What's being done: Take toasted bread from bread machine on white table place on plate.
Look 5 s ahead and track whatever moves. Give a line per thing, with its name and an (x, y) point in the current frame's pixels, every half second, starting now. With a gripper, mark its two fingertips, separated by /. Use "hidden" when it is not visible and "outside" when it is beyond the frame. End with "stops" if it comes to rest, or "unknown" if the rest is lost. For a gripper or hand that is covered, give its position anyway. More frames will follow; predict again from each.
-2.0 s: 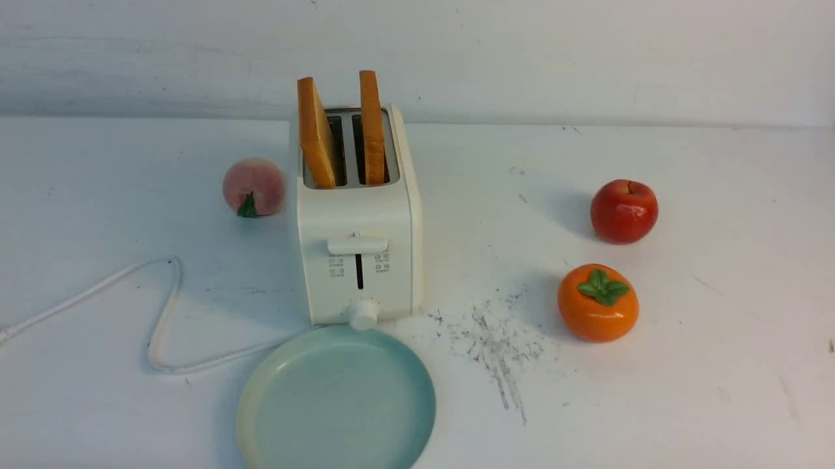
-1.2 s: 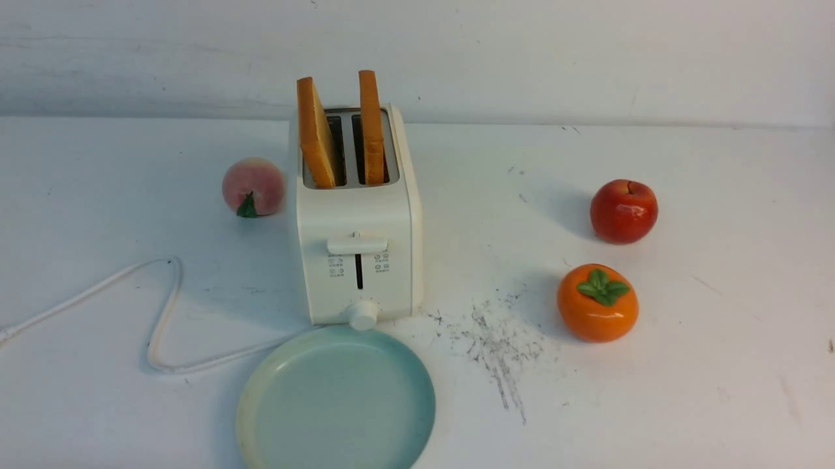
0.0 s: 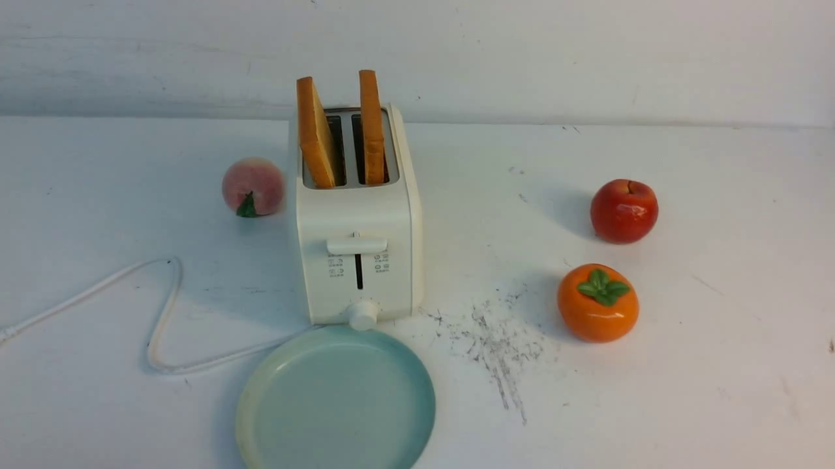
toasted bread slice: (317, 139) (317, 139) (317, 139) (317, 139) (309, 132) (268, 95) (300, 244) (341, 363) (350, 379) (340, 398) (334, 412)
robot's left gripper: outside (20, 273)/(20, 273) (203, 158)/(203, 158) (283, 87)/(288, 86) (298, 146)/(336, 140) (242, 2)/outside (277, 305)/(289, 302) (326, 349)/(336, 346) (326, 376)/(341, 372) (281, 401)/(325, 400) (156, 385)/(161, 385)
robot's right gripper: outside outside outside (832, 370)/(833, 370) (829, 359)/(831, 359) (810, 365)/(814, 366) (808, 359)/(813, 360) (808, 351)/(815, 352) (807, 351)/(816, 353) (832, 298)/outside (744, 226)/(753, 228)

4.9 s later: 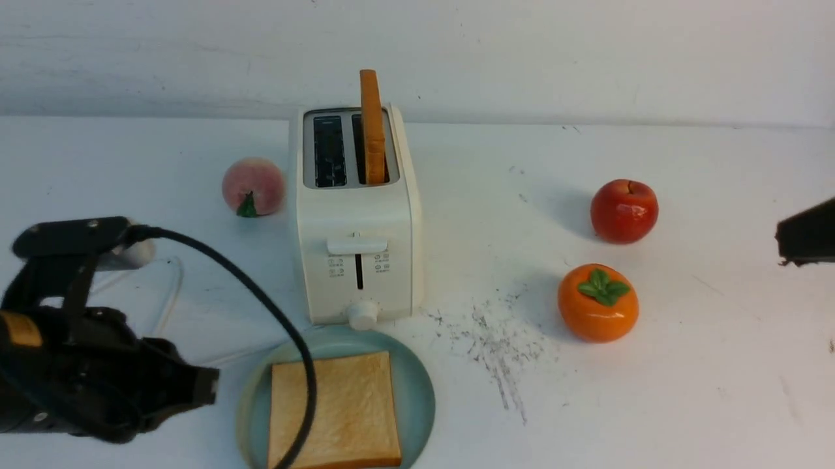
toasted bread slice: (373, 134) (373, 134) (373, 134) (363, 157) (347, 195) (343, 258) (347, 340) (356, 386) (361, 392) stops
robot's left gripper: (189, 390)/(209, 390) outside outside outside outside outside outside outside outside outside outside
robot's right gripper: (783, 239)/(793, 241) (511, 146)/(529, 146) (363, 118)/(410, 118) (376, 110)/(384, 111) (409, 30)/(419, 29) (362, 329)/(367, 325) (348, 352)/(355, 349) (378, 362)/(404, 339) (418, 280)/(440, 261) (573, 98)/(573, 98) outside

